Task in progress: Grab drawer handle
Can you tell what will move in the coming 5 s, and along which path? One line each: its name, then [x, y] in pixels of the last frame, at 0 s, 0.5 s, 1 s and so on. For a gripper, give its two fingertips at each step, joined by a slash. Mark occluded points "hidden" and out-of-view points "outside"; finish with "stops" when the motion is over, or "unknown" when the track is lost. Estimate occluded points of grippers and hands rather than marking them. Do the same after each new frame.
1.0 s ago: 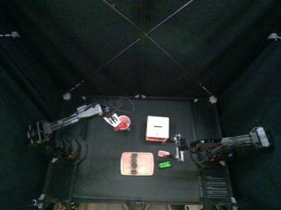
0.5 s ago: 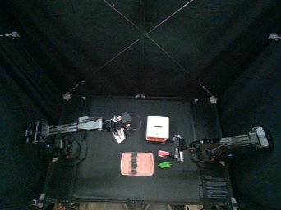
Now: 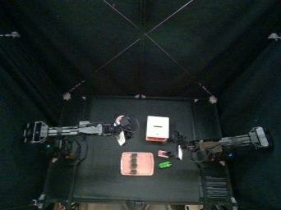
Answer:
left gripper: [131, 138]/[131, 134] [133, 137]/[133, 134] [135, 135]/[136, 131] [138, 133]/[138, 129] [141, 131]/[141, 127] [146, 129]/[146, 126] [152, 125]/[152, 124] stops
right gripper: [165, 154]/[166, 141] [160, 151]/[164, 140] [160, 146]/[166, 136] [161, 141]/[167, 132] [160, 142]/[168, 134] [158, 146]/[168, 139] [156, 147]/[169, 142] [154, 147]/[169, 144] [153, 145]/[168, 143] [152, 142]/[166, 141] [152, 141]/[165, 140]

